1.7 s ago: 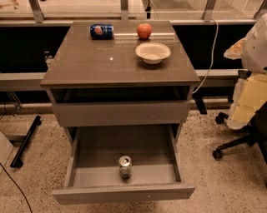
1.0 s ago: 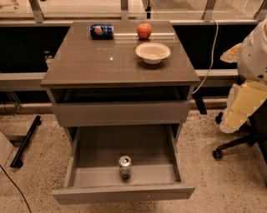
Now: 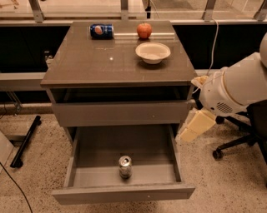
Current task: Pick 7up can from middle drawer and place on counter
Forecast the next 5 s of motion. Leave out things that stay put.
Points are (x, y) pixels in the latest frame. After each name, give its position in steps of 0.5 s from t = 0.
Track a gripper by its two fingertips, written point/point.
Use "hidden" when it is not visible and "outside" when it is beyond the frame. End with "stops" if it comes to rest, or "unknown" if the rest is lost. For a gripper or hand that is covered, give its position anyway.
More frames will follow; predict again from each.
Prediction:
white gripper with yellow fingers: (178, 141)/(191, 81) (174, 142)/(190, 84) (166, 146)/(184, 93) (156, 153)/(175, 105) (146, 159)/(166, 115) (139, 162)/(159, 122) (136, 164)/(158, 125) (132, 166)/(155, 129) (125, 169)/(149, 135) (120, 172)/(144, 141) (116, 171)/(141, 144)

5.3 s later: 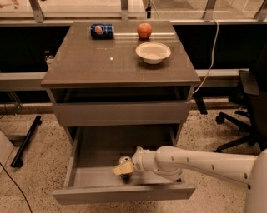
silver-green 7up can: (125, 167) (125, 167) (130, 165) (139, 152) (157, 124) (168, 89) (174, 59) (167, 55) (151, 46) (136, 41) (126, 43)
white gripper with yellow fingers: (114, 171)/(138, 147) (113, 167)/(128, 154) (119, 162)/(129, 152) (129, 149)/(139, 139) (147, 121)/(157, 109) (157, 88)/(167, 72) (162, 59)/(173, 39) (155, 56)/(165, 36) (140, 47)/(149, 27) (125, 42)/(133, 23) (115, 44)/(122, 26)

